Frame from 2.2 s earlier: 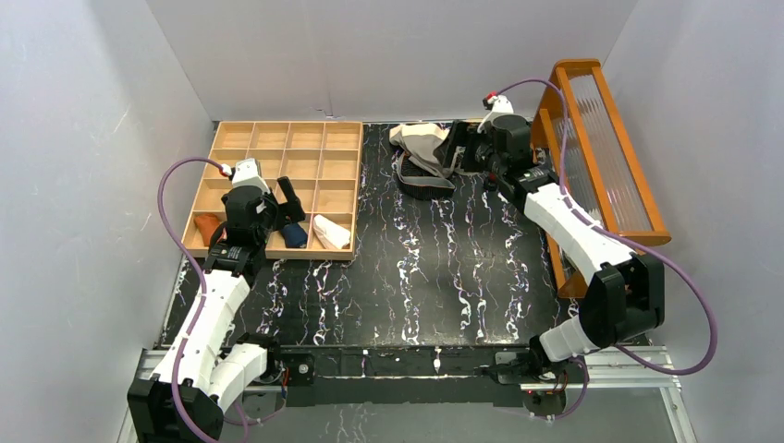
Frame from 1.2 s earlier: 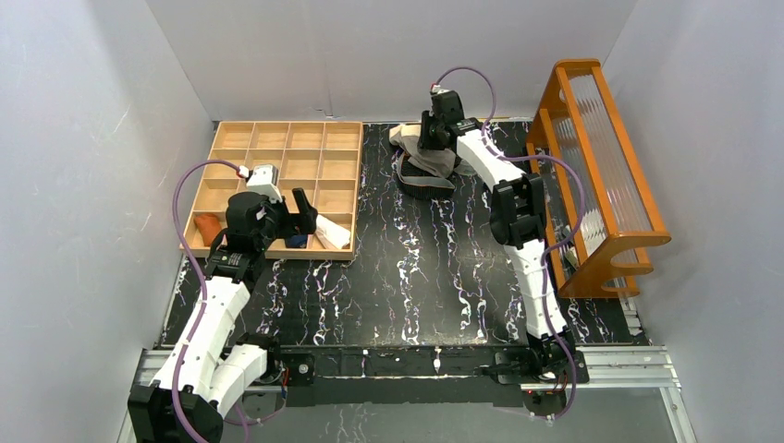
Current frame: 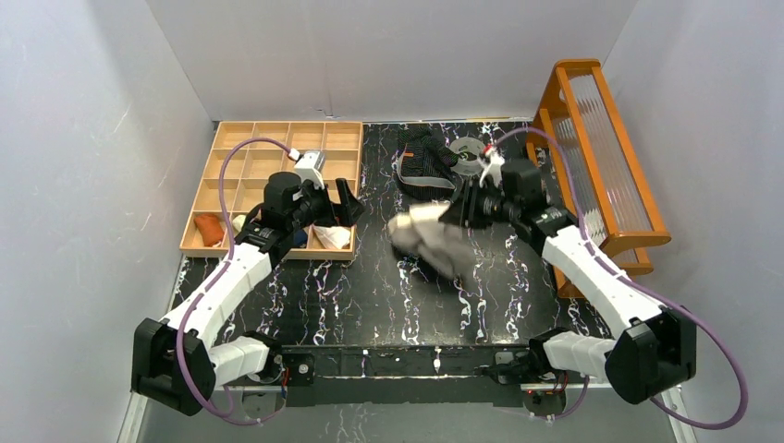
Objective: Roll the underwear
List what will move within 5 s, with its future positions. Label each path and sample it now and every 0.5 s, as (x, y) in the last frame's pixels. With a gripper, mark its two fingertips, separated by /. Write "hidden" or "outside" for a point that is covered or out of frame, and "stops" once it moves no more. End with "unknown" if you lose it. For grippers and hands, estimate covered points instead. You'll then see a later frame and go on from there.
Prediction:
grey underwear with cream waistband: (431, 241) (432, 251) (433, 260) (434, 269) (433, 243) (431, 211) (423, 218) (411, 235) (458, 288) (464, 297) (464, 295)
robot's left gripper: (337, 205)/(367, 208) (362, 233)/(389, 237) (369, 245)/(397, 247) (379, 247)/(397, 248) (388, 242)/(390, 242) (373, 202)/(375, 202) (384, 201)/(387, 202) (400, 210)/(402, 211) (478, 295)/(481, 296) (447, 254)/(473, 271) (452, 231)/(470, 254)
robot's right gripper: (439, 217)/(447, 217) (455, 231)/(474, 234) (448, 242)/(466, 245) (449, 244)/(464, 246) (461, 229)/(461, 229) (492, 188)/(492, 188) (476, 190)/(476, 190) (439, 185)/(439, 185) (488, 179)/(514, 188) (504, 197)/(530, 211) (506, 241)/(529, 259)

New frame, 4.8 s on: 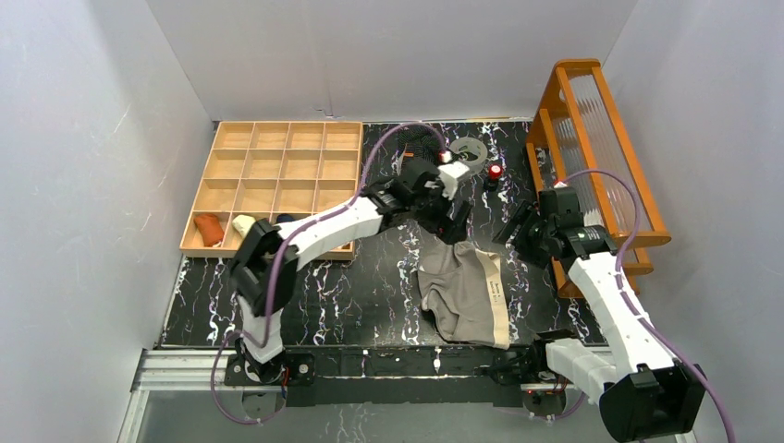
grey underwear with cream waistband: (464, 295) (464, 295) (464, 295) (452, 268) (425, 245) (424, 244) (424, 244) (425, 242) (435, 224) (447, 241) (459, 257)
robot's left gripper: (442, 220)/(467, 239) (463, 240)/(473, 267) (476, 252)/(478, 262) (431, 218)/(432, 220) (399, 225)/(401, 226) (394, 226)/(396, 226) (395, 227)/(397, 227) (396, 228)/(397, 229) (389, 219)/(391, 219) (380, 239)/(390, 240) (370, 245)/(393, 249)
robot's right gripper: (495, 239)/(518, 255) (517, 241)/(538, 262) (518, 241)/(537, 260) (485, 236)/(504, 245) (458, 237)/(485, 240) (465, 220)/(486, 225) (463, 216)/(479, 220) (467, 216)/(467, 216) (479, 177)/(479, 177) (479, 203)/(479, 203) (496, 217)/(496, 217)

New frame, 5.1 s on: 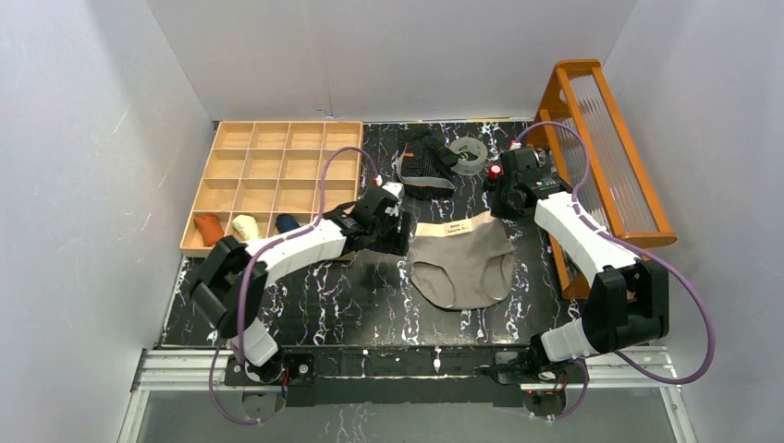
grey underwear with cream waistband: (462, 261) (462, 261) (462, 261) (457, 265) (436, 259) (445, 259) (445, 260) (444, 262) (443, 263) (443, 263) (431, 258)
robot's left gripper: (384, 244)/(407, 248) (396, 226)/(416, 226) (405, 228)/(420, 229) (408, 235)/(410, 235) (366, 226)/(385, 230) (363, 236)/(383, 238) (335, 223)/(357, 221) (323, 230)/(345, 228) (324, 234)/(345, 232) stops
robot's right gripper: (498, 214)/(498, 214) (496, 215)/(496, 215) (493, 216)/(493, 216) (482, 219)/(482, 219) (491, 226)/(491, 226) (451, 206)/(467, 209) (395, 204)/(409, 204) (394, 221)/(405, 220) (391, 225)/(398, 223) (388, 231)/(388, 231) (374, 224)/(379, 224)

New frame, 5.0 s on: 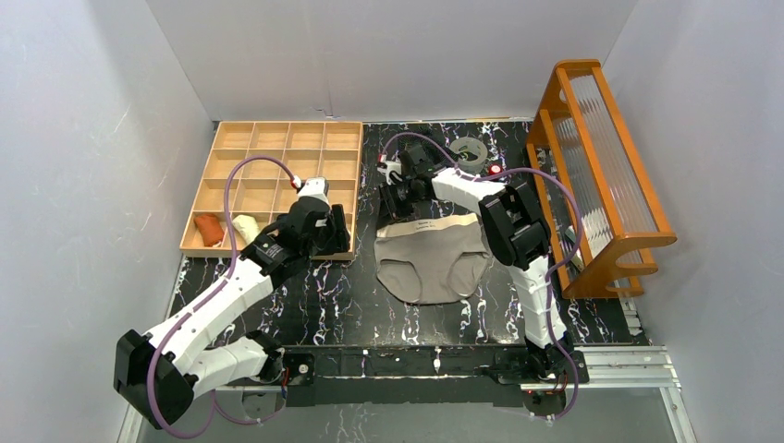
robot's left gripper: (327, 237)/(348, 235) (327, 236)/(347, 234) (342, 241)/(361, 240) (371, 236)/(387, 237) (388, 232)/(401, 232) (386, 227)/(397, 228) (383, 229)/(394, 231) (380, 228)/(392, 230) (387, 219)/(403, 223) (385, 216)/(398, 219) (380, 218)/(391, 221)
robot's right gripper: (377, 227)/(379, 227) (381, 226)/(381, 226) (377, 219)/(382, 220) (422, 188)/(428, 189) (446, 225)/(447, 225) (447, 227)/(448, 228) (449, 230)/(451, 230) (470, 234)/(474, 234) (472, 231)/(478, 232) (461, 221)/(466, 221) (470, 221)/(475, 222)

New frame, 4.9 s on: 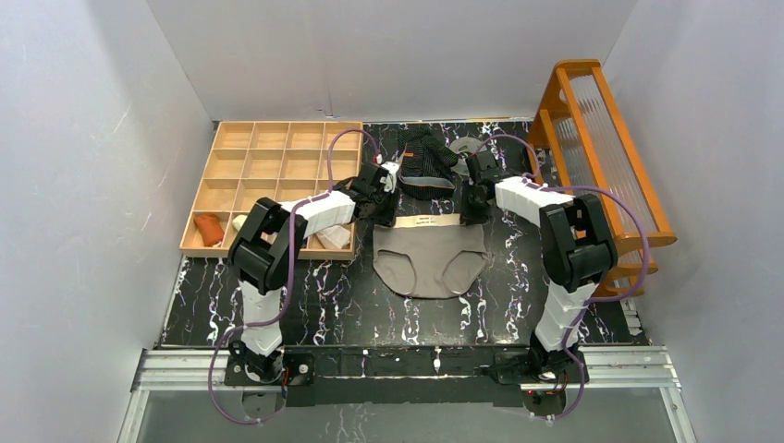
grey underwear with cream waistband: (429, 255) (429, 253) (429, 253) (429, 253) (429, 253) (429, 253) (438, 262) (446, 269) stops
robot's left gripper: (382, 219)/(394, 222) (385, 219)/(398, 222) (391, 227)/(405, 230) (379, 246)/(392, 249) (375, 230)/(391, 231) (366, 258)/(381, 256) (358, 262)/(374, 260) (368, 261)/(384, 258) (378, 254)/(394, 251) (382, 248)/(398, 244) (386, 252)/(396, 250)
robot's right gripper: (463, 221)/(467, 222) (469, 220)/(474, 220) (469, 236)/(474, 237) (476, 244)/(482, 245) (439, 216)/(450, 218) (408, 218)/(417, 218) (431, 237)/(438, 237) (441, 246)/(450, 246) (425, 222)/(434, 223) stops

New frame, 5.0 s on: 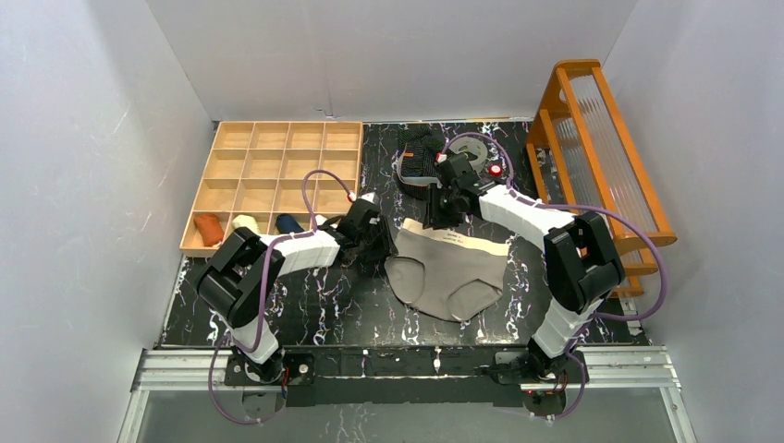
grey underwear with cream waistband: (446, 269) (446, 269) (446, 269) (446, 269) (444, 268) (440, 267) (431, 262) (432, 257) (442, 258) (447, 259) (450, 260)
robot's left gripper: (387, 254)/(397, 251) (390, 257)/(396, 256) (390, 258)/(393, 257) (390, 258)/(393, 258) (390, 258)/(392, 257) (383, 256)/(385, 255) (387, 245)/(389, 245) (424, 240)/(426, 240) (457, 254)/(459, 254) (466, 263)/(468, 263) (474, 266)/(476, 266)
robot's right gripper: (424, 226)/(433, 227) (414, 225)/(423, 226) (401, 220)/(410, 222) (399, 227)/(407, 228) (398, 225)/(404, 225) (395, 225)/(395, 225) (391, 204)/(391, 204) (429, 206)/(429, 206) (461, 218)/(461, 218) (477, 225)/(477, 225) (486, 230)/(486, 230)

